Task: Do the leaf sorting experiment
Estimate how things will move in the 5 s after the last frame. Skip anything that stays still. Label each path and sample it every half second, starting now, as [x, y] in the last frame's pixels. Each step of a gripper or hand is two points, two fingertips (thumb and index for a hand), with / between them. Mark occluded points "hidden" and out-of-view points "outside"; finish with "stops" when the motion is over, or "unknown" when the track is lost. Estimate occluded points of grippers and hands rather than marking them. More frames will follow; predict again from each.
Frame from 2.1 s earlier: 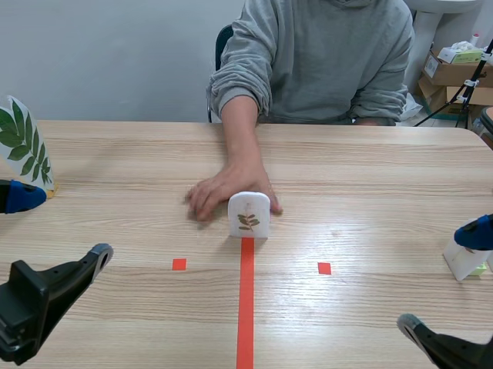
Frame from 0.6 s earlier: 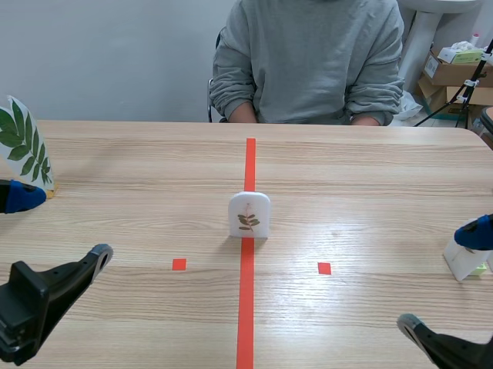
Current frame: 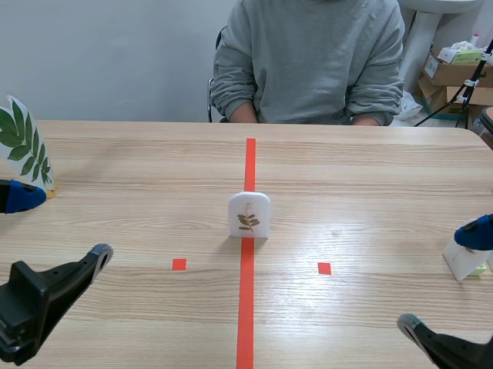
small white card with brown leaf sprig: [249, 215] [249, 215] [249, 215] [249, 215] [249, 215] [249, 215] [247, 207] [203, 191] [48, 197] [25, 190] [30, 205]
robot's left gripper: [48, 201]/[106, 245] [65, 202]/[114, 252] [134, 206]/[162, 248] [197, 200]/[217, 238] [236, 196]/[259, 233] [242, 204]/[254, 224] [250, 211]/[251, 212] [218, 178]/[218, 179] [37, 196]/[38, 196] [26, 186]/[27, 186] [32, 204]/[33, 204]
robot's right gripper: [406, 327]/[455, 244] [406, 327]/[455, 244] [413, 331]/[462, 246] [413, 330]/[462, 246] [411, 328]/[460, 243] [410, 316]/[460, 233] [410, 316]/[460, 233] [413, 317]/[463, 234] [417, 309]/[467, 230] [422, 317]/[471, 239] [421, 317]/[471, 239]

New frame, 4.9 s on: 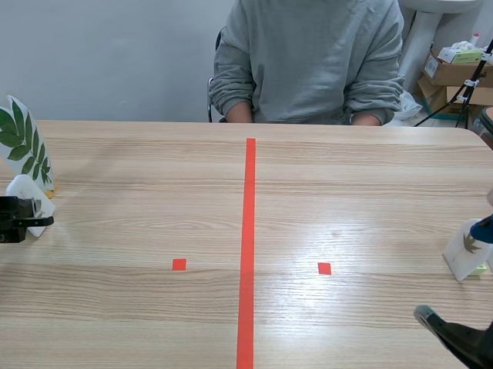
red and green leaf cutout on pink and blue base: hidden hidden hidden hidden [277, 68] [255, 164] [249, 182] [249, 178] stops
human hand: outside outside outside outside [291, 69]/[290, 83] [267, 193]/[246, 194] [260, 221]/[235, 218] [268, 204]/[222, 206] outside outside outside
robot's left gripper: [32, 204]/[33, 204] [20, 204]/[45, 203] outside/[42, 189] [78, 202]/[128, 256] [93, 248]/[145, 304] [97, 233]/[150, 288] [98, 225]/[149, 281] stops
robot's right gripper: [421, 317]/[471, 239] [421, 317]/[471, 239] [421, 317]/[471, 239] [411, 309]/[462, 233] [385, 324]/[432, 245] [382, 330]/[428, 250] [385, 324]/[432, 246] [390, 328]/[436, 249] stops

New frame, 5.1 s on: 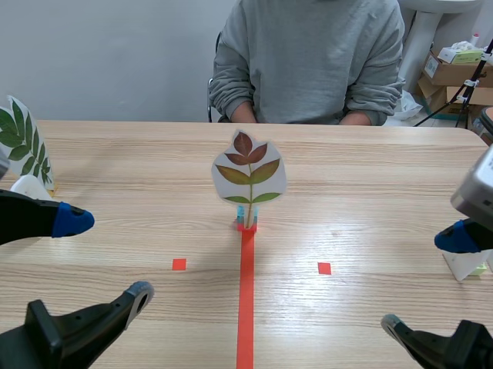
red and green leaf cutout on pink and blue base: [249, 178] [249, 178] [249, 178] [250, 179] [252, 182] [240, 181] [173, 167] [50, 171] [18, 188] [11, 207] [9, 211]
robot's left gripper: [97, 226]/[148, 283] [117, 207]/[154, 250] [165, 187]/[191, 221] [225, 189]/[253, 223] [250, 186]/[267, 204] [257, 189]/[257, 189] [214, 167]/[214, 167] [35, 170]/[35, 170] [1, 210]/[1, 210] [1, 210]/[1, 210] outside/[34, 196]

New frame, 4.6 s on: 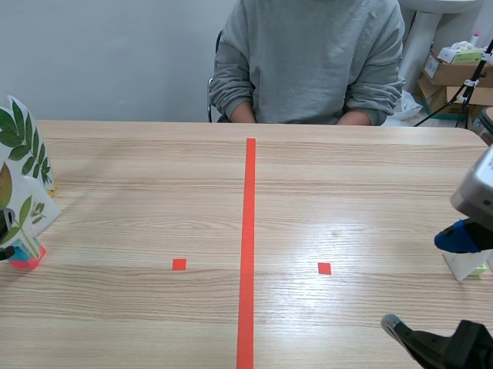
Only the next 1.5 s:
robot's left gripper: outside/[7, 211] outside/[26, 181] [36, 184]/[98, 236] [76, 222]/[138, 278]
robot's right gripper: [390, 326]/[436, 248] [393, 331]/[439, 252] [378, 303]/[429, 229] [375, 271]/[433, 210]

